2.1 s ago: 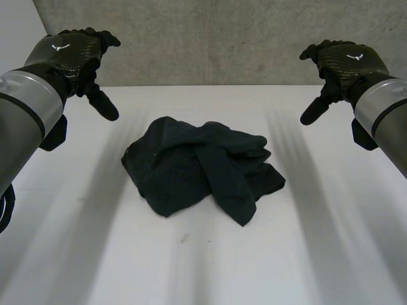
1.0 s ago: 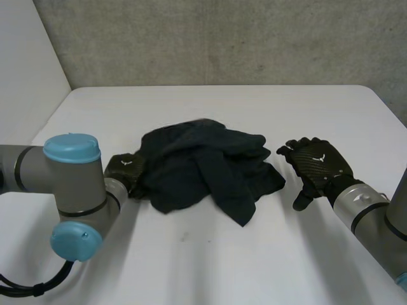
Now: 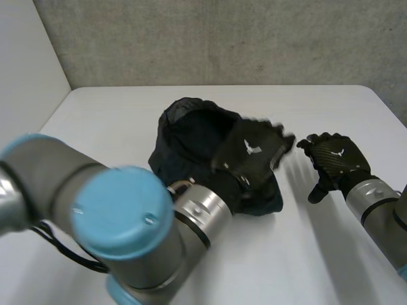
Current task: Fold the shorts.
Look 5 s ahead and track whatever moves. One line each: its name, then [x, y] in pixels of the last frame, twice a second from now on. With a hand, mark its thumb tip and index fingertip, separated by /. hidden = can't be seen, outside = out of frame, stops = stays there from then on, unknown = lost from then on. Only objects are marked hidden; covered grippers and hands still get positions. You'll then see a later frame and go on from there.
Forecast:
dark shorts: [212, 158] [213, 180] [213, 180] [213, 180] [213, 180] [210, 176] [213, 154] [222, 142] [225, 187] [190, 163] [197, 170]
left robot hand: [261, 187]/[293, 138] [132, 132]/[136, 87] [140, 150]/[144, 109] [148, 169]/[152, 132] [151, 181]/[155, 151] [154, 213]/[160, 181] [124, 168]/[136, 141] [92, 90]/[105, 76] [129, 120]/[134, 108] [114, 99]/[116, 81] [162, 208]/[159, 167]
right robot hand: [312, 200]/[298, 146] [284, 184]/[262, 119] [276, 192]/[255, 131] [268, 199]/[247, 142] [259, 220]/[239, 178] [258, 216]/[241, 186] [292, 150]/[277, 125] [327, 94]/[313, 78] [290, 148]/[275, 129] [257, 143]/[231, 105] [297, 185]/[262, 144]

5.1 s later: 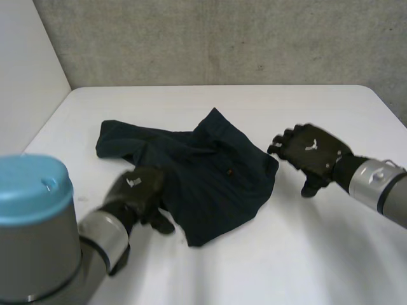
dark shorts: [198, 172] [197, 165] [192, 156] [185, 119] [180, 91] [199, 152] [215, 201] [215, 201] [215, 201] [215, 199] [215, 191]
left robot hand: [172, 230]/[168, 184] [193, 245]/[200, 195] [192, 204]/[195, 172] [185, 173]/[191, 147] outside outside [177, 137]/[195, 83] [154, 205]/[167, 154] [140, 280]/[157, 225] [135, 287]/[153, 249] [134, 238]/[147, 214]
right robot hand: [305, 194]/[268, 151] [291, 193]/[259, 152] [268, 175]/[247, 144] [265, 152]/[249, 127] outside outside [286, 138]/[271, 88] [302, 217]/[274, 166] [309, 240]/[289, 202] [308, 230]/[293, 203] [313, 209]/[298, 184]

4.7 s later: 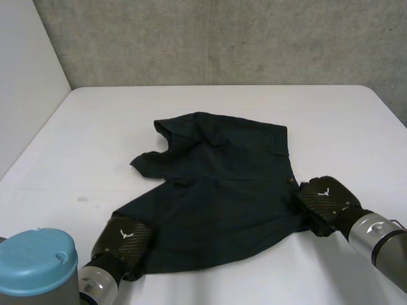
dark shorts: [215, 199] [215, 185] [215, 178] [207, 119] [209, 148] [223, 194] [227, 203] [223, 207] [220, 210] stops
left robot hand: [137, 275]/[153, 249] [132, 213]/[144, 190] [141, 169]/[150, 147] [131, 101]/[140, 75] [129, 179]/[148, 147] [131, 262]/[159, 220] [129, 224]/[154, 176] [130, 181]/[146, 138] [135, 185]/[148, 157] [140, 191]/[150, 172] [148, 229]/[161, 198]
right robot hand: [308, 229]/[294, 202] [316, 196]/[301, 171] [309, 181]/[292, 156] [306, 113]/[289, 85] [303, 165]/[284, 138] [327, 232]/[299, 201] [335, 242]/[308, 210] [328, 244]/[304, 214] [328, 247]/[303, 217] [328, 249]/[302, 219] [325, 243]/[301, 208]

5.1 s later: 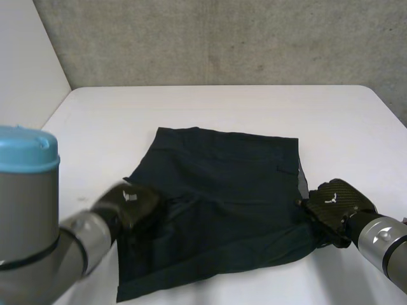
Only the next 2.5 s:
dark shorts: [218, 208] [218, 205] [228, 168] [227, 163] [224, 163] [223, 162]
left robot hand: [149, 238]/[164, 205] [132, 276]/[149, 248] [154, 134]/[165, 106] [166, 145]/[182, 93] [151, 191]/[171, 127] [158, 198]/[162, 140]
right robot hand: [324, 241]/[301, 205] [324, 240]/[300, 204] [308, 151]/[291, 125] [293, 146]/[277, 108] [303, 200]/[284, 150] [309, 185]/[297, 152]

